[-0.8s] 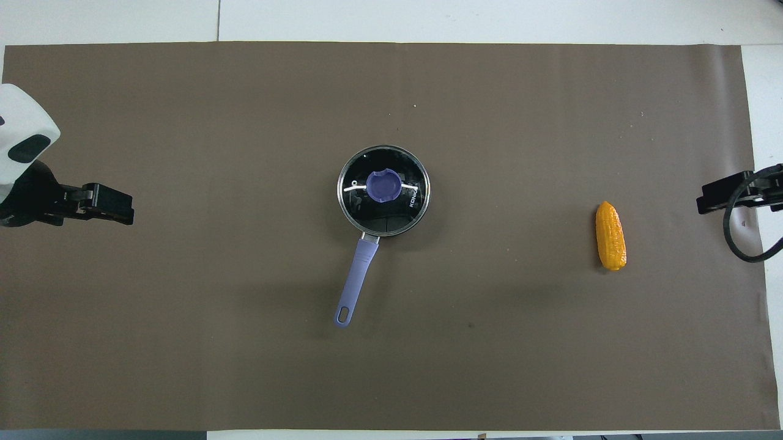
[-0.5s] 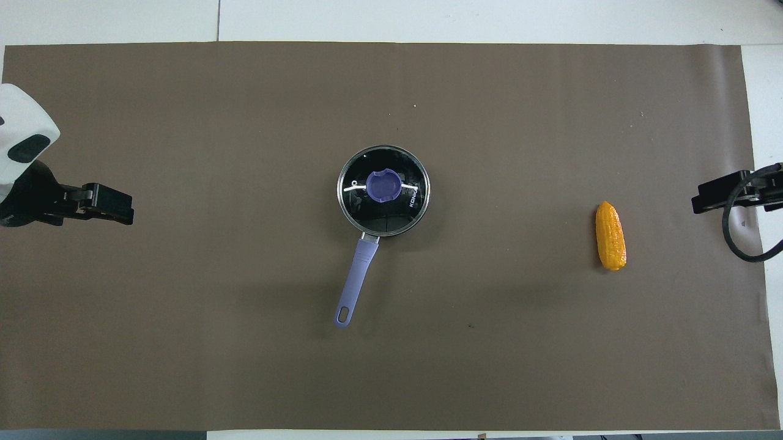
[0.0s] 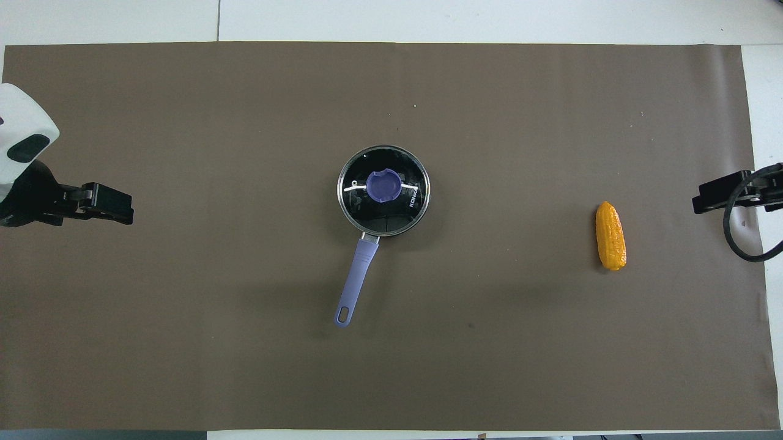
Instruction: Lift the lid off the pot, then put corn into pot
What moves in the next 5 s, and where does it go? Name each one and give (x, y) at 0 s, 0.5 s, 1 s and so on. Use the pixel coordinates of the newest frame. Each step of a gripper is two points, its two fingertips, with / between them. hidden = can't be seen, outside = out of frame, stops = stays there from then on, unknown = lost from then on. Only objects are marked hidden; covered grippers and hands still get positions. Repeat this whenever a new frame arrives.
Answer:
glass lid with purple knob: (384, 191) (384, 191) (384, 191) (384, 191) (384, 191) (384, 191) (384, 191) (384, 191) (384, 191) (373, 187) (344, 180)
yellow corn cob: (611, 236) (611, 236) (611, 236) (611, 236) (611, 236) (611, 236) (609, 237) (613, 210) (601, 182) (577, 169) (548, 160)
robot's left gripper: (126, 214)/(59, 217) (235, 199)/(172, 206) (391, 177)/(340, 190) (406, 172)/(357, 183) (406, 175)/(358, 184) (406, 176)/(359, 186) (404, 177)/(360, 187) (400, 180)/(364, 189) (399, 181)/(367, 189) (399, 178)/(366, 187) (339, 164)/(300, 172)
robot's right gripper: (762, 203)/(697, 205) (691, 199)/(635, 202) (637, 226)/(592, 229) (628, 231)/(587, 235) (627, 236)/(589, 239) (622, 241)/(590, 242) (614, 242)/(596, 243) (624, 214)/(605, 215) (603, 185)/(582, 186) (593, 175)/(571, 176) (542, 167)/(521, 166)

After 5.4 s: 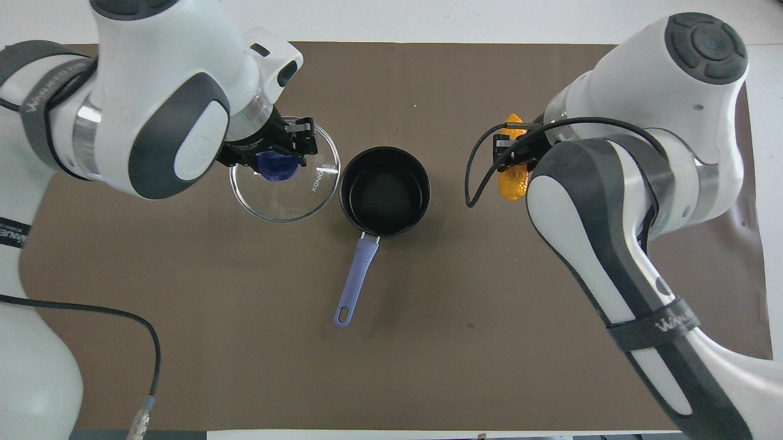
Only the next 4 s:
glass lid with purple knob: (285, 170) (237, 184) (188, 198) (163, 209) (165, 212) stops
yellow corn cob: (513, 158) (466, 174) (419, 190) (392, 199) stops
robot's left gripper: (237, 153)/(199, 156) (165, 175)/(132, 175) (165, 195)/(133, 193) (169, 203)/(138, 203) (173, 207)/(142, 209) (176, 206)/(139, 208) (163, 182)/(115, 181) (109, 187)/(48, 187) (127, 221)/(64, 219)
robot's right gripper: (461, 174)/(441, 172) (401, 195)/(382, 193) (404, 200)/(376, 198) (524, 156)/(471, 150) (733, 166)/(663, 164) (756, 182)/(685, 181) (781, 201)/(710, 199) outside/(718, 199) outside/(729, 198)

